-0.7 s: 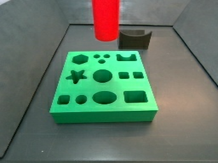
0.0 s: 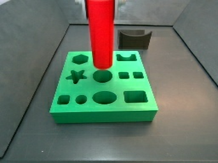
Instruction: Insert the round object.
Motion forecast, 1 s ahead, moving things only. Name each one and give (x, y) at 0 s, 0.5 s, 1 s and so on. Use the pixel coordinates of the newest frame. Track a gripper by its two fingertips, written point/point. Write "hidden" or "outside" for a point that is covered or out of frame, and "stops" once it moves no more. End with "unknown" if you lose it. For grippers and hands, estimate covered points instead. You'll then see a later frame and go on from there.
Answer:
red cylinder: (102, 31) (100, 42) (103, 50)
robot gripper: (86, 19)/(115, 20) (86, 33)/(114, 34) (89, 42)/(116, 44)

